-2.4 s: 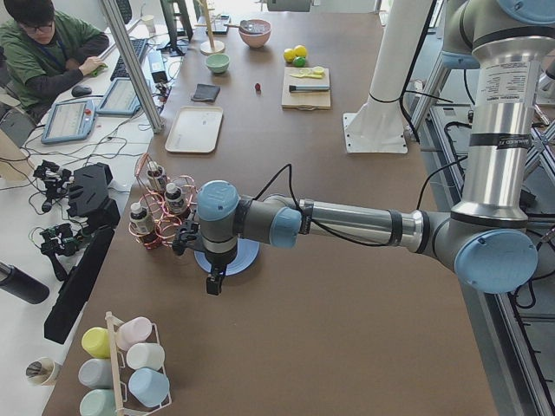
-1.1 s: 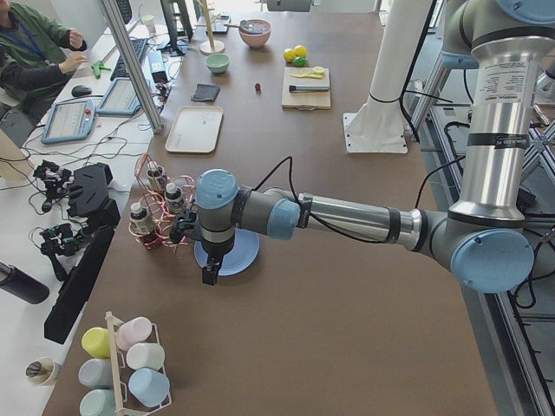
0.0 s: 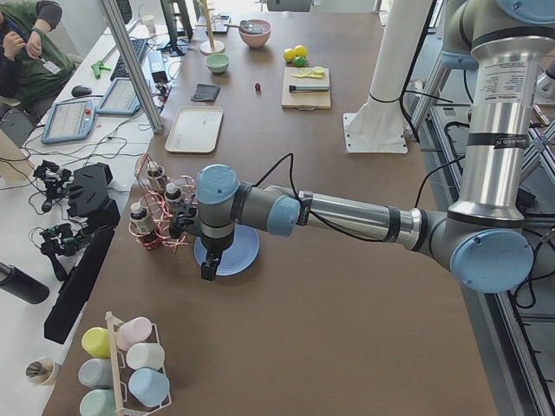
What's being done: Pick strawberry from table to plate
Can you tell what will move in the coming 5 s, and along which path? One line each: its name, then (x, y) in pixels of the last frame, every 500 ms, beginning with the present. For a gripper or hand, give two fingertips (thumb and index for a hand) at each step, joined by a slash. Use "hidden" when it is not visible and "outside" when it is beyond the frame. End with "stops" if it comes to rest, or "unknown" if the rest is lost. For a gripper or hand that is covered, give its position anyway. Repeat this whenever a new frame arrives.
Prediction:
blue plate: (226, 247) (226, 247) (226, 247) (226, 247) (226, 247) (226, 247) (226, 247) (226, 247) (227, 245) (230, 239) (232, 232)
hand on the left: (20, 39)/(25, 44) (19, 49)/(25, 54) (18, 52)/(25, 57) (17, 50)/(24, 56) (23, 53)/(29, 60) (28, 56)/(34, 63) (28, 57)/(35, 64) stops
hand on the right: (30, 49)/(36, 58) (17, 52)/(14, 57) (13, 54)/(10, 60) (17, 56)/(19, 68) (20, 59)/(22, 72) (24, 61)/(24, 75) (25, 61)/(25, 75) stops
robot's left gripper: (211, 277)/(223, 249) (207, 267)/(220, 240) (198, 262)/(212, 236) (185, 264)/(201, 238) (189, 276)/(203, 251) (206, 279)/(217, 254) (212, 285)/(223, 261) (214, 282)/(224, 259) (217, 283)/(225, 263) (220, 279)/(224, 270) (219, 259)/(220, 257)
robot's right gripper: (279, 5)/outside (279, 5)/outside (278, 5)/outside (273, 6)/outside (262, 14)/(264, 7) (256, 21)/(258, 14) stops

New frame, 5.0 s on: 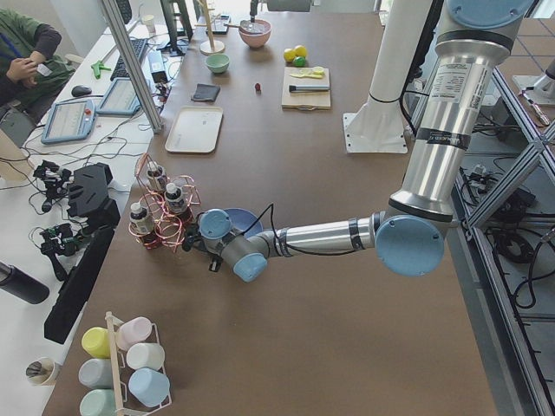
blue plate: (232, 234) (226, 201) (237, 177) (250, 156) (259, 140) (265, 131) (267, 129) (269, 127) stops
hand on the left: (30, 61)/(37, 67) (30, 60)/(37, 66) (30, 59)/(37, 65) (31, 60)/(38, 66) (33, 64)/(40, 70) (35, 67)/(41, 72) (36, 68)/(43, 73) (38, 68)/(45, 74) (42, 74)/(49, 79) (47, 82)/(54, 87) (52, 90)/(59, 94)
hand on the right: (28, 62)/(29, 77) (26, 62)/(29, 76) (25, 61)/(28, 75) (25, 61)/(28, 75) (28, 65)/(28, 80) (30, 68)/(29, 84) (32, 69)/(31, 85) (33, 71)/(32, 85) (27, 62)/(25, 73) (15, 48)/(12, 53) (5, 35)/(0, 33)
robot's left gripper: (220, 261)/(220, 259) (214, 229)/(214, 227) (225, 195)/(225, 194) (249, 180)/(249, 178) (265, 159)/(264, 159) (271, 147)/(271, 146) (275, 143)/(275, 142) (270, 147)/(268, 136) (265, 151)/(263, 133) (261, 154)/(259, 135) (260, 154)/(258, 136)
robot's right gripper: (254, 23)/(256, 16) (254, 23)/(256, 16) (252, 25)/(254, 18) (250, 29)/(253, 21) (249, 37)/(251, 30) (250, 52)/(252, 44) (252, 62)/(254, 55) (255, 74)/(257, 66) (257, 85)/(258, 75) (258, 90)/(259, 80) (257, 91)/(259, 82)

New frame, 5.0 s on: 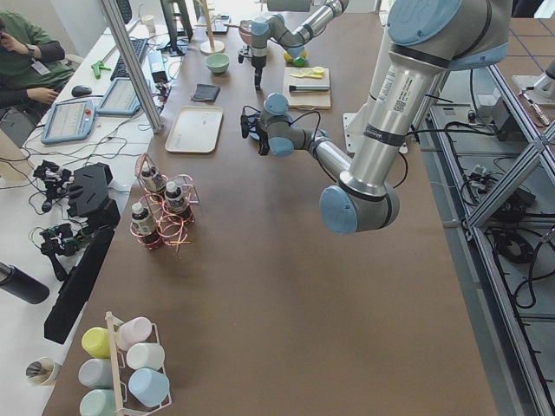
red strawberry: (258, 88) (253, 85) (253, 87) (266, 99) (271, 111) (271, 122) stops
hand on the left: (52, 90)/(59, 94) (55, 89)/(62, 92) (57, 88)/(64, 91) (57, 90)/(64, 93) (56, 87)/(63, 90) (55, 81)/(61, 85) (51, 76)/(57, 81) (45, 72)/(51, 77) (39, 68)/(45, 74) stops
hand on the right: (4, 36)/(0, 34) (7, 25)/(2, 21) (19, 22)/(17, 17) (56, 36)/(60, 37) (67, 47)/(75, 51) (63, 55)/(70, 61) (53, 60)/(60, 69) (41, 62)/(46, 75) (29, 65)/(33, 82) (25, 66)/(29, 84) (24, 67)/(29, 84)
robot's left gripper: (260, 154)/(258, 136) (255, 154)/(254, 135) (236, 167)/(239, 148) (218, 196)/(228, 177) (213, 214)/(223, 194) (211, 225)/(221, 204) (207, 233)/(218, 213) (208, 235)/(219, 214) (211, 245)/(223, 222) (202, 276)/(217, 251) (203, 289)/(218, 262)
robot's right gripper: (257, 91)/(259, 82) (255, 88)/(255, 85) (251, 87)/(251, 84) (266, 102)/(267, 98) (271, 115)/(271, 111) (270, 124)/(270, 120) (270, 129)/(270, 125) (270, 130)/(270, 120) (261, 99)/(262, 89) (262, 56)/(260, 47) (271, 20)/(269, 12)

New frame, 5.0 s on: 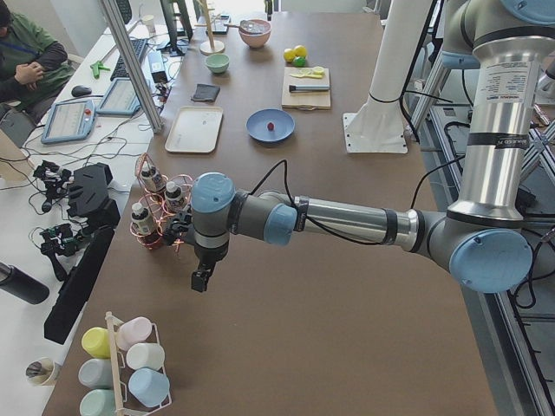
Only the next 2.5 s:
robot's left gripper: (203, 288)/(218, 261) (206, 299)/(220, 270) (208, 304)/(222, 274) stops
robot's right gripper: (270, 22)/(268, 14) (277, 4)/outside stops

